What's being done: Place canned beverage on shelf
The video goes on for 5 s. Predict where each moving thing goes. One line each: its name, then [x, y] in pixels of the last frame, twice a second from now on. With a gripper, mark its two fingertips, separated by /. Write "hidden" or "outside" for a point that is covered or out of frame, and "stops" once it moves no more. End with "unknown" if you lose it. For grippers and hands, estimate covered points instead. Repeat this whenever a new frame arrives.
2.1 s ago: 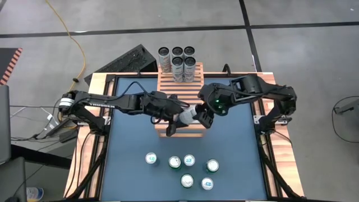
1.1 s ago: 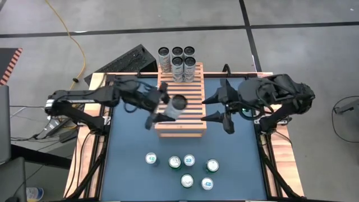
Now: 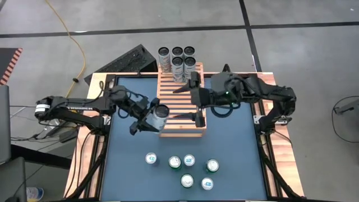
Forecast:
tall silver can with black lid: [159, 118] [163, 123] [163, 124] [161, 126] [162, 125] [162, 125] [163, 123] [167, 117] [169, 112] [168, 105] [167, 100]
robot's left gripper: [166, 121]/[159, 130] [165, 128]/[158, 135] [164, 129]/[158, 136] [163, 131]/[157, 137] [163, 131]/[158, 137] [164, 130]/[158, 136] [164, 130]/[158, 136] [168, 121]/[163, 128] [168, 113]/[165, 121] [168, 102]/[167, 113] [168, 96]/[169, 107]
robot's right gripper: [174, 113]/[173, 92] [175, 127]/[171, 107] [169, 129]/[165, 111] [169, 130]/[164, 112] [168, 126]/[164, 112] [168, 125]/[164, 112] [166, 127]/[163, 118] [171, 120]/[169, 111] [173, 115]/[172, 105] [171, 110]/[171, 101] [169, 105]/[169, 96]

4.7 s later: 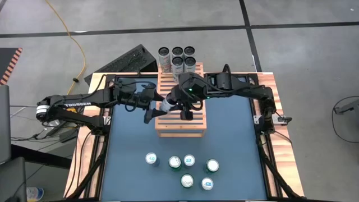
tall silver can with black lid: [168, 103] [167, 98] [167, 99] [167, 100] [167, 100] [165, 94] [162, 79] [164, 73] [161, 72] [158, 70] [157, 70]
robot's left gripper: [168, 100]/[168, 111] [169, 94]/[170, 105] [168, 93]/[169, 104] [168, 95]/[169, 104] [168, 95]/[169, 104] [166, 89]/[168, 99] [162, 75]/[161, 84] [167, 68]/[166, 75] [160, 63]/[159, 70] [158, 66]/[157, 73] [158, 65]/[157, 72]
robot's right gripper: [171, 107]/[171, 99] [169, 102]/[170, 94] [168, 103]/[169, 95] [169, 103]/[170, 95] [168, 105]/[168, 94] [176, 96]/[177, 83] [207, 80]/[207, 65] [209, 79]/[209, 63] [206, 70]/[208, 55] [201, 62]/[204, 48] [200, 59]/[204, 46]

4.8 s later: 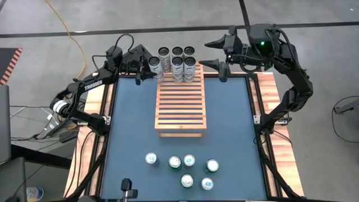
tall silver can with black lid: [156, 70] [158, 70] [160, 70] [161, 71] [162, 71] stops
robot's left gripper: [158, 65]/[157, 72] [161, 68]/[160, 75] [162, 67]/[161, 74] [162, 67]/[162, 74] [163, 68]/[163, 75] stops

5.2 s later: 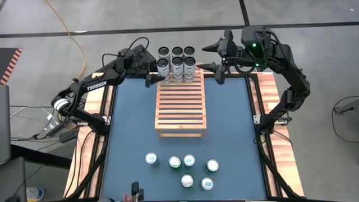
robot's left gripper: [164, 69]/[165, 77] [157, 71]/[159, 79] [157, 76]/[158, 79] [157, 76]/[157, 76] [158, 74]/[158, 74] [161, 76]/[161, 76] [161, 76]/[161, 76] [162, 76]/[162, 76] [155, 74]/[155, 74] [149, 72]/[149, 72] [152, 88]/[152, 88]
robot's right gripper: [198, 64]/[202, 50] [199, 64]/[202, 50] [200, 64]/[204, 51] [201, 65]/[204, 52] [201, 65]/[204, 52] [201, 65]/[204, 52] [202, 67]/[205, 54] [202, 68]/[206, 54] [209, 78]/[210, 65] [217, 103]/[216, 89] [211, 127]/[213, 113]

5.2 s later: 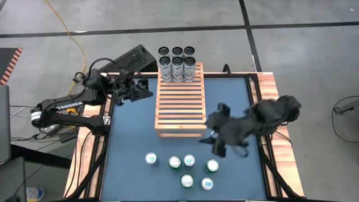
robot's left gripper: [151, 94]/[151, 94] [160, 101]/[160, 101] [171, 105]/[171, 105] [131, 121]/[131, 121] [112, 116]/[112, 116] [126, 114]/[125, 114] [124, 117]/[116, 123] [123, 116]/[111, 123] [127, 119]/[116, 126] [131, 122]/[120, 128] [131, 122]/[121, 129]
robot's right gripper: [201, 138]/[204, 125] [190, 152]/[193, 139] [194, 147]/[196, 134] [196, 146]/[198, 133] [184, 145]/[187, 132] [191, 147]/[192, 135] [191, 159]/[189, 147] [188, 164]/[187, 149] [190, 167]/[188, 152] [188, 165]/[187, 152] [188, 162]/[188, 155]

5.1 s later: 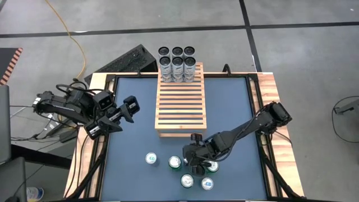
small silver can with blue-marked lid: [188, 161] [187, 158] [189, 125] [190, 107] [190, 88] [190, 84] stops
robot's left gripper: [131, 122]/[121, 129] [130, 122]/[119, 128] [127, 119]/[116, 124] [130, 113]/[119, 119] [132, 111]/[122, 118] [133, 110]/[124, 117] [133, 110]/[124, 116] [133, 110]/[124, 116] [133, 110]/[124, 116] [133, 110]/[124, 116] [132, 113]/[122, 119]
robot's right gripper: [188, 162]/[188, 156] [187, 158]/[187, 152] [190, 124]/[193, 117] [194, 83]/[199, 79] [194, 79]/[199, 75] [192, 78]/[196, 74] [190, 78]/[196, 74] [188, 79]/[194, 74] [187, 80]/[195, 74] [189, 77]/[196, 71] [201, 84]/[207, 76]

